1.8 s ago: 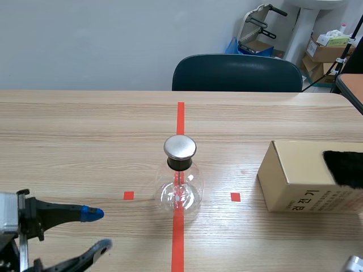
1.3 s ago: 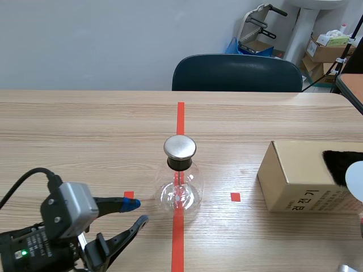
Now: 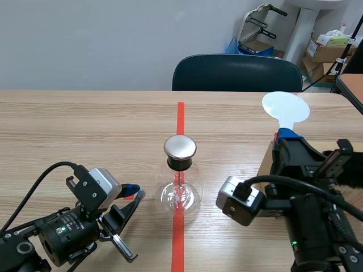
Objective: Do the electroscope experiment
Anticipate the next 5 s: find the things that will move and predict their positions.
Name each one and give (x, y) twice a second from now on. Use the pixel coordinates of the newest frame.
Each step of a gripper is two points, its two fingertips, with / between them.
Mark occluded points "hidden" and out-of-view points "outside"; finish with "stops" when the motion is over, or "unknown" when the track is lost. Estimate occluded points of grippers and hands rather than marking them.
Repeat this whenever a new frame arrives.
white round paddle with red-taped handle: (286, 116) (275, 123) (257, 127) (253, 128) (253, 129) (250, 130) (250, 130) (250, 130) (250, 130) (250, 130) (222, 135)
robot's right gripper: (281, 132)/(281, 131) (267, 135)/(268, 135) (247, 142)/(247, 141) (248, 144)/(249, 143) (248, 144)/(249, 143) (245, 145)/(246, 145) (245, 146)/(245, 145) (245, 146)/(245, 145) (245, 146)/(245, 145) (244, 146)/(244, 145) (220, 152)/(220, 152)

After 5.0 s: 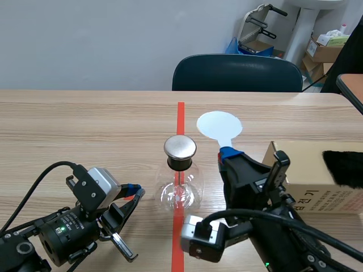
white round paddle with red-taped handle: (222, 135) (204, 141) (187, 147) (230, 134) (275, 131) (248, 131) (202, 144) (185, 148) (201, 144) (254, 135) (275, 131)
robot's right gripper: (220, 152)/(220, 152) (189, 167)/(189, 166) (188, 168)/(188, 167) (229, 150)/(229, 149) (268, 144)/(268, 144) (243, 147)/(243, 146) (195, 164)/(195, 163) (187, 168)/(187, 168) (204, 159)/(204, 158) (256, 145)/(256, 144) (269, 144)/(269, 144)

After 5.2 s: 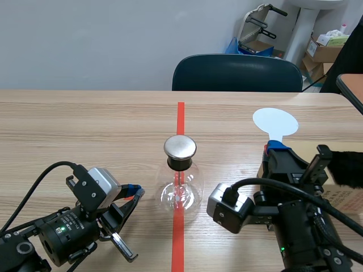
white round paddle with red-taped handle: (276, 131) (276, 131) (276, 131) (260, 134) (220, 141) (186, 148) (183, 149) stops
robot's right gripper: (269, 144)/(269, 144) (269, 144)/(269, 144) (269, 144)/(269, 144) (266, 144)/(266, 144) (223, 152)/(223, 151) (188, 168)/(189, 167) stops

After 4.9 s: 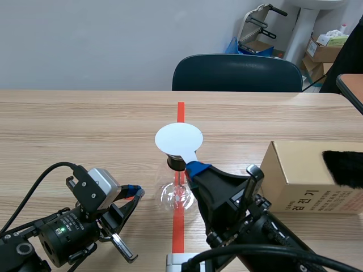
white round paddle with red-taped handle: (183, 149) (183, 149) (195, 144) (211, 139) (225, 136) (239, 133) (220, 138) (202, 143) (218, 138) (270, 131) (258, 133)
robot's right gripper: (188, 168)/(188, 168) (188, 168)/(188, 168) (189, 168)/(189, 167) (234, 149)/(234, 148) (265, 145)/(265, 144) (237, 148)/(237, 147) (193, 166)/(193, 165) (189, 168)/(189, 167) (216, 154)/(216, 153) (267, 145)/(268, 144) (250, 146)/(250, 145)

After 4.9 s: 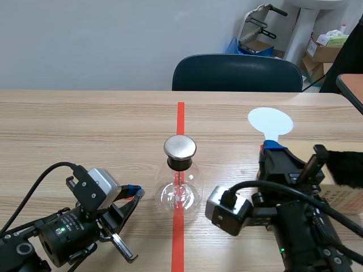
white round paddle with red-taped handle: (271, 130) (204, 144) (182, 151) (201, 143) (247, 134) (267, 131) (267, 131) (267, 131) (267, 131) (267, 131) (275, 137)
robot's left gripper: (143, 195)/(143, 195) (143, 195)/(143, 195) (143, 195)/(143, 195) (143, 195)/(143, 195) (143, 195)/(143, 195) (143, 195)/(143, 195) (143, 195)/(143, 195) (143, 195)/(143, 195) (143, 195)/(143, 195) (140, 195)/(140, 195) (133, 209)/(133, 209)
robot's right gripper: (263, 145)/(263, 144) (202, 161)/(202, 161) (186, 171)/(186, 171) (197, 164)/(197, 164) (257, 145)/(257, 145) (262, 145)/(262, 144) (262, 145)/(262, 144) (261, 145)/(262, 144) (261, 145)/(262, 144) (261, 145)/(262, 144) (264, 141)/(264, 140)

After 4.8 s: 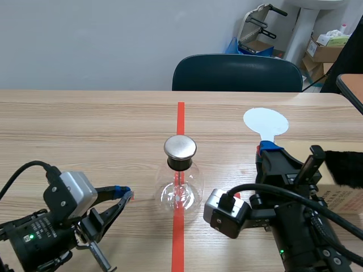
white round paddle with red-taped handle: (267, 131) (287, 145) (307, 159) (313, 172) (313, 179) (316, 180) stops
robot's left gripper: (133, 197)/(133, 197) (119, 214)/(128, 227) (92, 212)/(117, 252) (93, 221)/outside (100, 233)/outside stops
robot's right gripper: (262, 145)/(262, 144) (279, 161)/(279, 161) (322, 176)/(323, 176) (313, 189)/(314, 188) (318, 198)/(318, 198) (307, 217)/(330, 177) stops

